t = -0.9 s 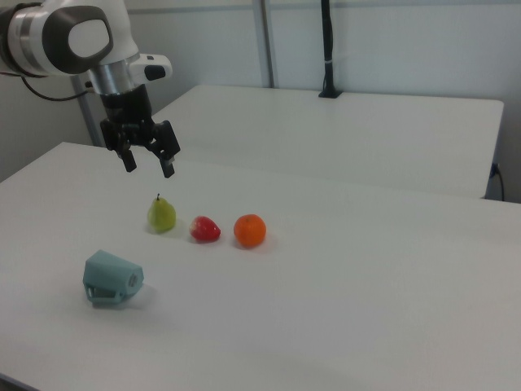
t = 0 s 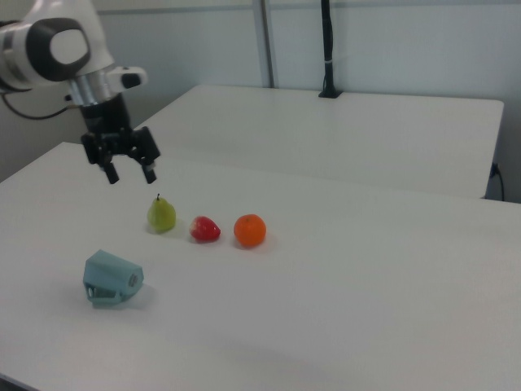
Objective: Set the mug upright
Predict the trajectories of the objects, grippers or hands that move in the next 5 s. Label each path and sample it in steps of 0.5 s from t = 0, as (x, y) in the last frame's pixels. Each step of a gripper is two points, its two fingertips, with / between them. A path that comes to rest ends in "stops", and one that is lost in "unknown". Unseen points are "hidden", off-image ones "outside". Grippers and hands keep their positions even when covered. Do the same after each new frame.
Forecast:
teal mug: (112, 277) (112, 277) (112, 277) (113, 278) (118, 278) (125, 259) (132, 240) (130, 238) (126, 241) stops
black robot gripper: (114, 182)/(151, 181) (76, 207)/(107, 197) (79, 240)/(101, 225) (89, 268)/(105, 252) (102, 270)/(115, 264) (117, 253)/(128, 249) (133, 236)/(142, 234) (135, 229)/(148, 228) (131, 226)/(153, 226) (133, 209)/(161, 211) (141, 172)/(174, 176)

